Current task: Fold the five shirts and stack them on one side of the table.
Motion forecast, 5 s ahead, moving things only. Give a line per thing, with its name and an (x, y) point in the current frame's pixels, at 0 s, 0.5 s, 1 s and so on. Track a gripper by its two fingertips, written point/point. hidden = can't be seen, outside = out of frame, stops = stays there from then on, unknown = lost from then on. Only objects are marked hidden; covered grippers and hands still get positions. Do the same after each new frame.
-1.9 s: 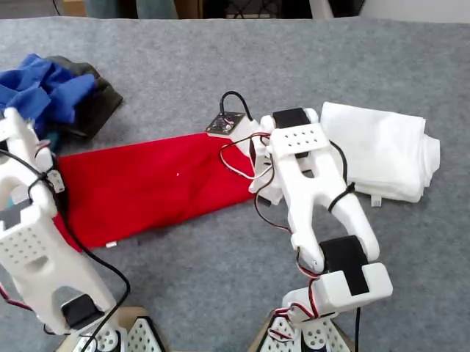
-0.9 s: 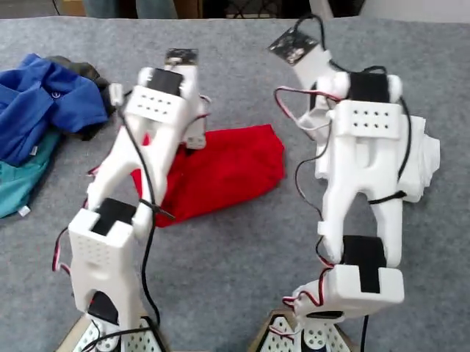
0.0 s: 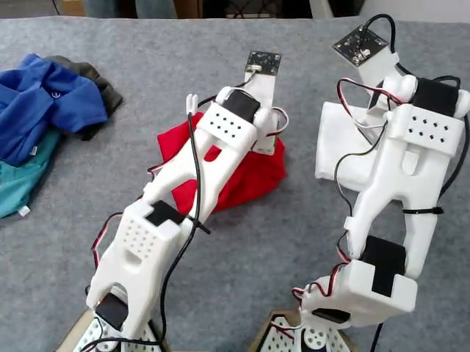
red shirt: (220, 167) (220, 169) (220, 169) (220, 169) (222, 169) (222, 169) (222, 169) (224, 166) (224, 165) (224, 165) (233, 165)
left gripper: (261, 147)/(256, 144) (253, 125)/(235, 121) (112, 110)/(92, 110) (99, 182)/(90, 182) (93, 201)/(85, 201) (93, 202)/(85, 202) (93, 202)/(85, 202) (93, 202)/(85, 202) (114, 187)/(106, 187) (148, 173)/(141, 172) (170, 165)/(164, 164)
right gripper: (369, 133)/(375, 131) (361, 133)/(367, 131) (234, 147)/(239, 143) (214, 155)/(220, 151) (253, 172)/(259, 168) (290, 153)/(296, 149) (207, 157)/(213, 153) (265, 114)/(270, 111) (271, 111)/(277, 109) (267, 149)/(274, 145) (281, 176)/(288, 171)

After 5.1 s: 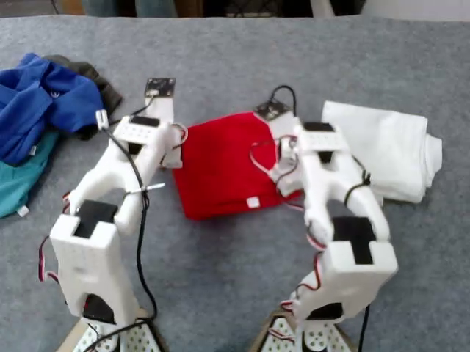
red shirt: (235, 165) (235, 165) (235, 164) (234, 163) (233, 162) (231, 161) (276, 144) (320, 127) (372, 133) (375, 148) (376, 150)
left gripper: (174, 164)/(167, 163) (169, 164)/(162, 162) (163, 163)/(156, 161) (157, 175)/(150, 174) (151, 186)/(144, 186) (145, 198)/(139, 198) (145, 198)/(139, 198) (145, 198)/(139, 198) (145, 198)/(139, 198) (144, 199)/(136, 199) (102, 192)/(89, 195)
right gripper: (285, 180)/(292, 175) (290, 182)/(297, 177) (295, 183)/(303, 178) (285, 175)/(292, 171) (275, 166)/(281, 163) (264, 157)/(270, 155) (300, 134)/(306, 133) (336, 111)/(342, 111) (402, 130)/(408, 132) (404, 146)/(416, 147) (404, 136)/(424, 140)

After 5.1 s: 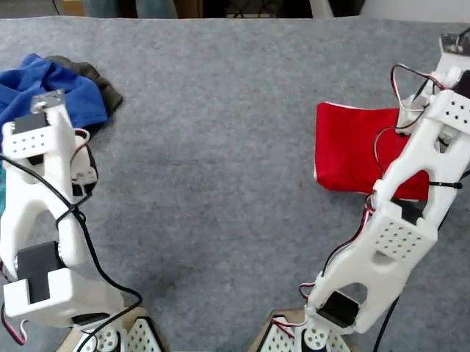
blue shirt: (43, 106) (43, 106) (43, 105) (42, 102) (46, 104) (75, 124) (120, 154) (147, 172) (166, 156) (241, 114) (251, 119)
dark olive shirt: (77, 98) (77, 98) (77, 98) (71, 100) (42, 119) (51, 148) (94, 174) (119, 189) (119, 189) (125, 183) (109, 173)
turquoise shirt: (18, 173) (18, 173) (18, 171) (15, 165) (11, 146) (22, 151) (44, 177) (57, 192) (57, 192) (57, 192) (50, 192)
left gripper: (91, 191)/(78, 194) (38, 161)/(16, 173) (26, 153)/(10, 164) outside (16, 110)/(9, 114) (20, 136)/(8, 143) (27, 179)/(7, 191) (26, 217)/(2, 232) (26, 222)/(1, 228) (85, 198)/(53, 204) (63, 174)/(44, 179)
right gripper: (404, 133)/(426, 138) (341, 106)/(360, 107) (302, 117)/(321, 116) (285, 121)/(304, 120) (279, 118)/(298, 116) (244, 127)/(264, 122) (192, 146)/(212, 136) (149, 163)/(164, 153) (174, 130)/(182, 125) (248, 59)/(255, 57) (258, 57)/(265, 55)

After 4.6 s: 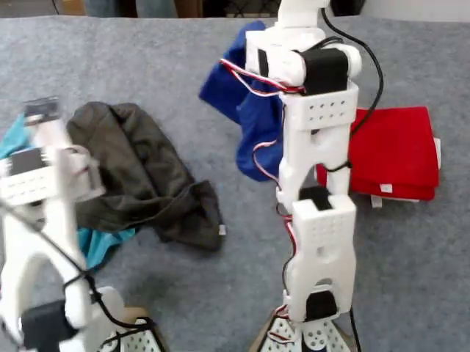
blue shirt: (258, 104) (250, 123) (228, 144) (218, 193) (222, 199) (227, 204) (232, 208) (234, 209) (234, 209) (234, 209) (244, 205)
dark olive shirt: (126, 181) (104, 171) (60, 167) stops
turquoise shirt: (57, 192) (48, 192) (16, 199) (13, 210) (13, 213) stops
left gripper: (99, 192)/(66, 198) (54, 169)/(39, 174) outside outside outside (125, 154)/(99, 170) (155, 135)/(129, 151) (171, 138)/(148, 149) (176, 144)/(161, 149) (170, 144)/(164, 144) (106, 131)/(97, 132)
right gripper: (264, 44)/(272, 43) (257, 60)/(264, 58) (229, 85)/(237, 82) (209, 148)/(216, 145) (219, 165)/(226, 162) (229, 183)/(236, 179) (236, 196)/(244, 191) (241, 198)/(248, 194) (242, 198)/(250, 194) (242, 198)/(250, 194) (263, 192)/(270, 188)

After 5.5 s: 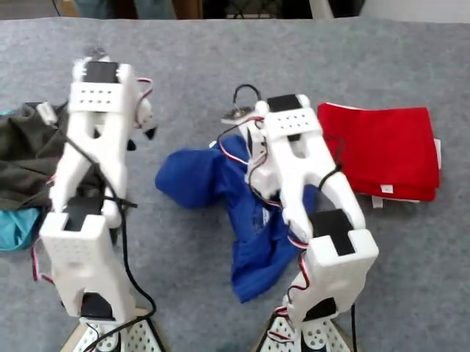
blue shirt: (244, 205) (244, 206) (245, 207) (245, 208) (243, 211) (238, 213) (236, 213) (236, 213) (236, 213) (236, 211) (236, 204)
left gripper: (151, 139)/(131, 149) (170, 142)/(153, 149) (190, 146)/(175, 150) (208, 155)/(194, 154) (198, 190)/(187, 186) (161, 197)/(148, 198) (116, 194)/(101, 198) (70, 199)/(58, 204) (43, 202)/(33, 207) outside outside
right gripper: (267, 196)/(275, 192) (278, 200)/(285, 197) (288, 205)/(296, 201) (297, 208)/(304, 205) (307, 196)/(315, 192) (293, 185)/(301, 181) (255, 181)/(265, 174) (216, 178)/(228, 167) (171, 187)/(182, 175) (139, 190)/(146, 181) (158, 139)/(169, 130)

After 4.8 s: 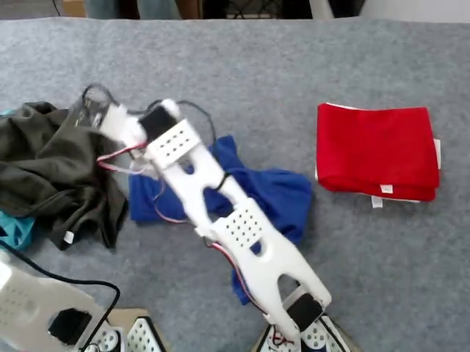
blue shirt: (235, 208) (236, 199) (236, 199) (236, 198) (236, 192) (210, 174) (115, 187) (157, 204) (183, 213) (187, 214) (187, 214)
left gripper: outside outside (46, 219)/(38, 222) (39, 221)/(32, 225) (31, 224)/(23, 228) (31, 224)/(23, 228) outside (9, 220)/(1, 226) (73, 201)/(54, 212) (111, 214)/(86, 222) (137, 236)/(110, 238)
right gripper: (141, 170)/(147, 164) (184, 92)/(202, 79) (179, 123)/(198, 112) (180, 131)/(194, 123) (182, 109)/(189, 105) (143, 56)/(155, 45) (38, 78)/(57, 60) (215, 118)/(224, 112) (293, 160)/(300, 157) (296, 167)/(305, 165) (288, 167)/(300, 165)

